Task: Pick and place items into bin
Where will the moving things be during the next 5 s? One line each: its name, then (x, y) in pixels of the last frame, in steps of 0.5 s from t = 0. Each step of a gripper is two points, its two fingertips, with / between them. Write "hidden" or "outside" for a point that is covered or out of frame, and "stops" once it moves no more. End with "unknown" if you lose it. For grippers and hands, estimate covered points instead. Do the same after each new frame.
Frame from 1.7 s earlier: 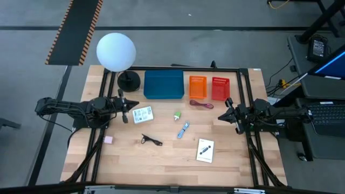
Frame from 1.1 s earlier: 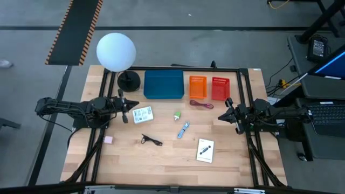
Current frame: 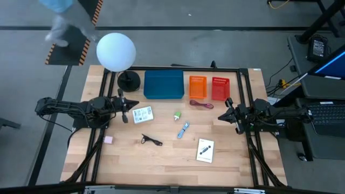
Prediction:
robot's left gripper: (139, 102)/(139, 103) (139, 102)/(139, 102) (139, 102)/(139, 102) (140, 109)/(140, 109) (140, 108)/(140, 108) (142, 106)/(142, 106) (147, 109)/(147, 109) (146, 111)/(146, 111) (146, 112)/(146, 112) (143, 113)/(143, 113) (135, 111)/(135, 111)
robot's right gripper: (219, 118)/(218, 118) (218, 118)/(218, 118) (218, 118)/(218, 118) (218, 118)/(218, 118) (217, 115)/(217, 115) (217, 110)/(217, 110) (211, 113)/(211, 113) (206, 112)/(206, 112) (200, 114)/(200, 114) (183, 116)/(183, 116) (161, 119)/(161, 119)

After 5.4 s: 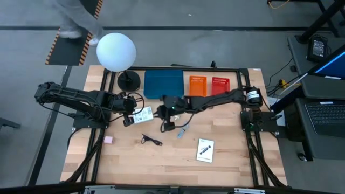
robot's right gripper: (154, 117)/(154, 115) (155, 122)/(154, 118) stops

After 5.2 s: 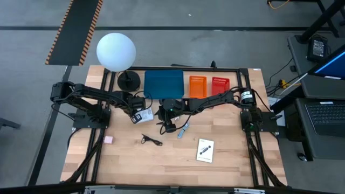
white labeled box: (143, 115) (143, 114) (143, 114) (144, 114) (146, 116) (146, 117) (146, 117) (147, 116) (149, 116) (155, 116) (166, 110)
robot's left gripper: (134, 112)/(134, 112) (133, 112)/(133, 112) (133, 112)/(133, 112) (134, 113)/(134, 113) (136, 114)/(136, 114) (136, 114)/(136, 114) (137, 114)/(137, 114) (140, 114)/(140, 114) (142, 113)/(142, 113) (145, 109)/(145, 109) (149, 108)/(149, 108)
robot's right gripper: (157, 123)/(155, 115) (157, 124)/(155, 116) (155, 120)/(154, 112) (156, 118)/(155, 110) (156, 117)/(155, 110) (155, 119)/(154, 112) (153, 119)/(152, 113) (152, 118)/(152, 117) (157, 117)/(157, 116) (162, 118)/(162, 117) (174, 112)/(174, 111)

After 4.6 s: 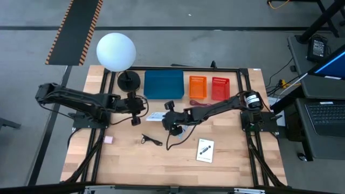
white labeled box: (157, 116) (170, 109) (184, 102) (189, 94) (196, 84) (198, 83) (198, 83) (198, 84) (198, 85) stops
robot's left gripper: (146, 109)/(146, 109) (151, 109)/(151, 109) (158, 109)/(158, 109) (157, 106)/(157, 106) stops
robot's right gripper: (164, 117)/(164, 117) (178, 110)/(178, 110) (192, 106)/(192, 106) (195, 98)/(195, 97) (203, 88)/(203, 88) (203, 86)/(203, 86) (202, 87)/(202, 87) (202, 89)/(202, 88) stops

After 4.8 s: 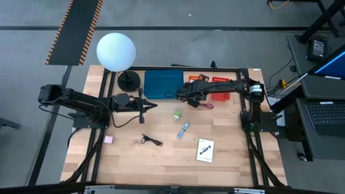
robot's right gripper: (199, 88)/(200, 88) (199, 90)/(200, 88) (199, 90)/(200, 88) (198, 91)/(198, 89) (197, 93)/(198, 88) (198, 94)/(199, 88) (199, 89)/(200, 83) (194, 95)/(196, 90) (198, 101)/(200, 97) (198, 108)/(199, 104) (195, 113)/(196, 109)

